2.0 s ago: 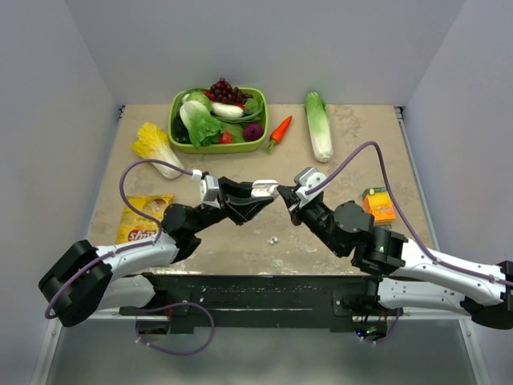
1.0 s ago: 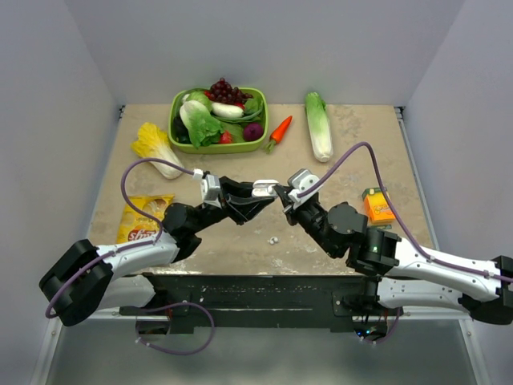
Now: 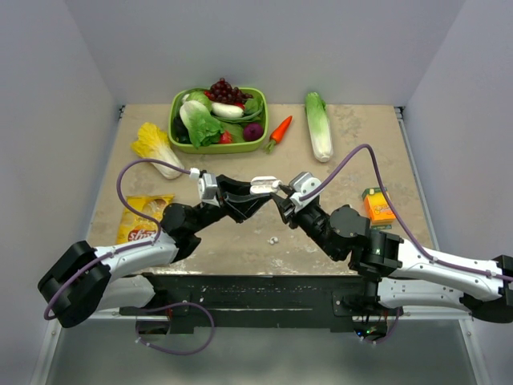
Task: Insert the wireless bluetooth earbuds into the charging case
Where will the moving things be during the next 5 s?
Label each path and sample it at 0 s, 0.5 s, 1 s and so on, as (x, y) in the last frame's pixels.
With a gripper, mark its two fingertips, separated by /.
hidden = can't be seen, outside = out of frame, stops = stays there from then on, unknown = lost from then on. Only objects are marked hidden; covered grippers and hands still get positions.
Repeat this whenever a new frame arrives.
white charging case: (265, 185) (264, 184) (261, 187) (260, 188) (259, 188) (258, 188) (258, 188) (259, 190) (262, 199) (265, 207) (265, 204)
white earbud: (275, 185) (273, 184) (271, 187) (270, 188) (268, 188) (268, 188) (268, 188) (270, 190) (276, 197) (275, 220) (275, 217)
robot's left gripper: (268, 186)/(272, 194) (268, 185)/(271, 193) (266, 187)/(269, 195) (265, 188)/(268, 195) (263, 188)/(266, 196) (263, 188)/(266, 196) (263, 188)/(266, 196) (263, 188)/(266, 196) (266, 199)/(268, 207) (270, 212)/(269, 218) (270, 205)/(269, 213)
robot's right gripper: (271, 192)/(278, 185) (267, 188)/(280, 178) (271, 181)/(287, 172) (280, 177)/(294, 169) (268, 181)/(281, 172) (267, 184)/(278, 177) (269, 183)/(274, 180) (271, 181)/(271, 181) (281, 190)/(281, 190) (277, 219)/(277, 219) (278, 214)/(278, 214)

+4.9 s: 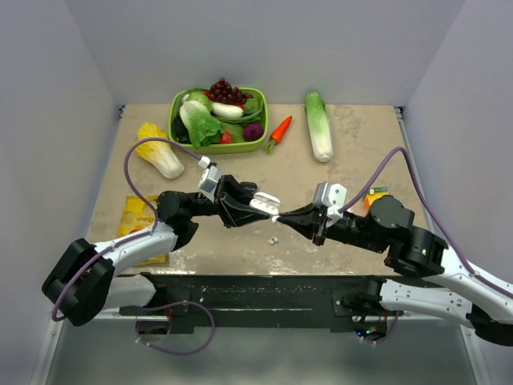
white charging case: (265, 204) (265, 202) (264, 203) (264, 201) (264, 198) (256, 205) (243, 218) (238, 225) (240, 226) stops
white earbud: (275, 218) (273, 211) (270, 209) (270, 206) (271, 203) (264, 209) (251, 222) (246, 228) (249, 229) stops
robot's left gripper: (270, 206)/(269, 214) (270, 204)/(269, 213) (270, 206)/(269, 215) (270, 203)/(269, 212) (270, 199)/(269, 208) (263, 205)/(263, 214) (245, 220)/(246, 230) (244, 225)/(245, 234) (247, 226)/(248, 235) stops
robot's right gripper: (278, 216)/(278, 215) (276, 206)/(276, 206) (273, 205)/(273, 204) (273, 201)/(274, 201) (268, 206)/(275, 194) (305, 184)/(322, 175) (277, 222)/(288, 218) (276, 230)/(279, 228) (275, 247)/(275, 247) (271, 245)/(271, 245) (266, 237)/(266, 237)

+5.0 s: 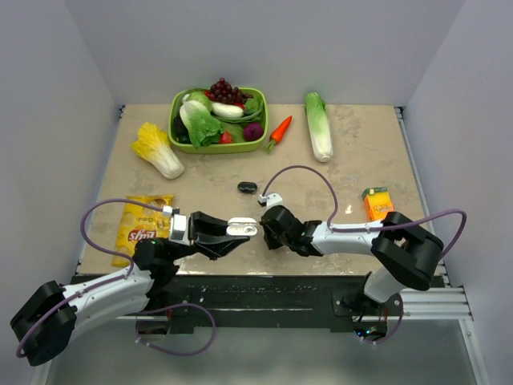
robot's right gripper: (266, 237)/(266, 237) (261, 229)/(270, 225) (278, 218)/(286, 215) (283, 222)/(289, 220) (287, 220)/(288, 220) (280, 231)/(280, 231) (276, 230)/(276, 230) (274, 225)/(274, 225) (274, 221)/(275, 221) (279, 209)/(288, 206) (282, 217)/(291, 214)

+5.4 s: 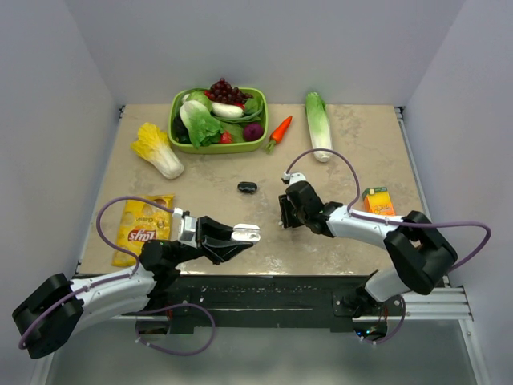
white charging case: (246, 233) (246, 233) (246, 233) (246, 233) (250, 232) (260, 232) (268, 233) stops
white earbud: (254, 236) (254, 236) (254, 236) (254, 236) (258, 235) (267, 236) (273, 238) stops
white earbud: (283, 225) (282, 225) (283, 223) (285, 221) (285, 220) (279, 231) (272, 234) (267, 234) (265, 233) stops
robot's left gripper: (251, 233)/(252, 242) (251, 234)/(252, 243) (252, 234)/(253, 243) (252, 234)/(253, 243) (250, 230)/(252, 238) (261, 233)/(262, 241) (274, 233)/(273, 242) stops
robot's right gripper: (282, 218)/(291, 216) (282, 221)/(290, 218) (277, 223)/(286, 220) (280, 223)/(280, 223) (289, 207)/(289, 207) (287, 218)/(287, 218) (273, 234)/(273, 234) (269, 232)/(269, 232) (266, 230)/(266, 230) stops

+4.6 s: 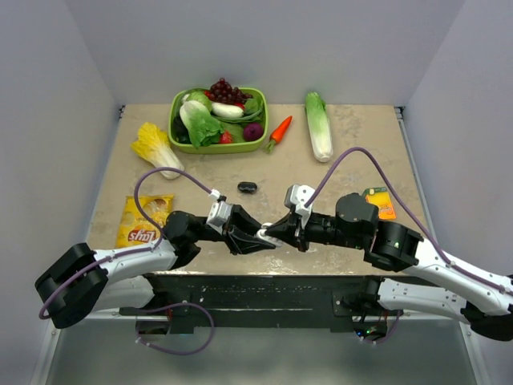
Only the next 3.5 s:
white charging case: (270, 234) (270, 232) (270, 231) (267, 228) (267, 227) (275, 209) (272, 205) (270, 204)
robot's left gripper: (277, 236)/(275, 245) (277, 234)/(276, 243) (277, 231)/(275, 241) (272, 228)/(271, 238) (272, 227)/(272, 237) (279, 211)/(283, 215) (276, 205)/(281, 206) (251, 202)/(269, 202)
robot's right gripper: (266, 230)/(266, 230) (265, 235)/(267, 227) (282, 215)/(286, 206) (276, 211)/(278, 209) (270, 220)/(272, 217) (301, 203)/(316, 198) (296, 207)/(312, 202) (296, 208)/(312, 203)

